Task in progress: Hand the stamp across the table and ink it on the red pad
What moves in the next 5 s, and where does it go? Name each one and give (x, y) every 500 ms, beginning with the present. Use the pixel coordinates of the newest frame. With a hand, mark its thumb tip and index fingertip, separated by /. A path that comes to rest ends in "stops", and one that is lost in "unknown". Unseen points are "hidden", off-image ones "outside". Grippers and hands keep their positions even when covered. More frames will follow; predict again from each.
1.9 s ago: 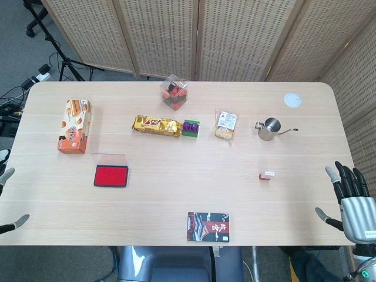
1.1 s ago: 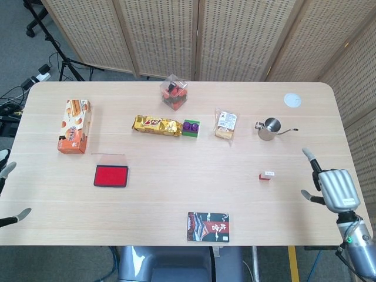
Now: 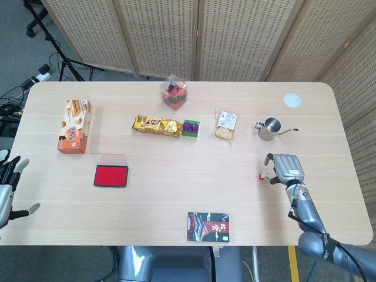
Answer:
small red and white stamp: (267, 176) (267, 176) (267, 176) (267, 176) (256, 168) (235, 163) (218, 167) (213, 169) (214, 171) stops
right robot hand: (264, 177)/(265, 164) (264, 177)/(264, 167) (266, 176)/(267, 170) (267, 176)/(268, 171) (257, 169)/(257, 164) (235, 166)/(236, 160) (218, 170)/(219, 163) (212, 172)/(214, 165) (214, 173)/(216, 167) stops

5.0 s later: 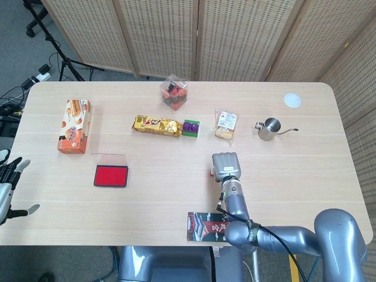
left robot hand: (39, 205)/(30, 160) (37, 203)/(27, 158) (36, 198)/(26, 151) (67, 189)/(70, 142) (127, 180)/(143, 137) (179, 174)/(199, 135) (199, 175)/(216, 144) (212, 178)/(224, 153) (213, 179)/(219, 160) (212, 177)/(217, 163) (214, 175)/(217, 166)
right robot hand: (216, 175)/(217, 167) (226, 170)/(221, 149) (272, 161)/(272, 126) (309, 177)/(322, 137) (317, 190)/(338, 148) (323, 186)/(345, 144) (327, 185)/(350, 143) stops

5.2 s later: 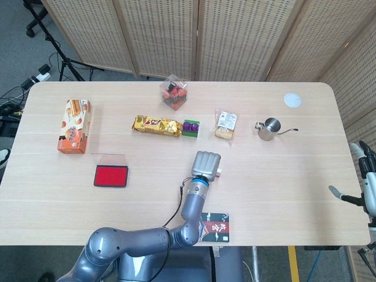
small red and white stamp: (216, 173) (216, 165) (192, 143) (143, 135) (107, 159) (97, 173) (99, 175) (102, 175) (103, 177) (100, 175) (87, 171)
left robot hand: (214, 175)/(217, 167) (214, 168)/(217, 160) (190, 146)/(193, 137) (138, 137)/(141, 128) (100, 160)/(103, 154) (91, 174)/(93, 168) (93, 175)/(95, 170) (97, 175)/(99, 170) (98, 177)/(100, 172) (95, 175)/(97, 170) (81, 171)/(83, 166)
right robot hand: (329, 186)/(351, 144) (328, 187)/(350, 144) (325, 188)/(345, 146) (322, 190)/(342, 147) (319, 193)/(337, 150) (319, 193)/(336, 150) (319, 192)/(336, 150) (319, 192)/(336, 149) (319, 192)/(335, 149) (319, 192)/(335, 149) (317, 193)/(333, 150)

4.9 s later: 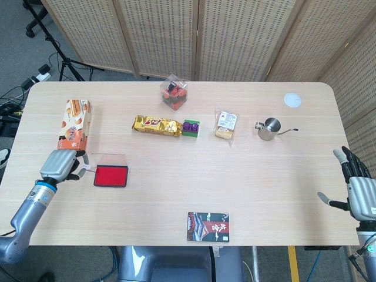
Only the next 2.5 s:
small red and white stamp: (90, 169) (76, 176) (70, 179) stops
left robot hand: (85, 169)/(87, 164) (71, 175)/(73, 171) (65, 179)/(67, 174) (66, 179)/(67, 174) (64, 178)/(64, 168) (55, 173)/(54, 152)

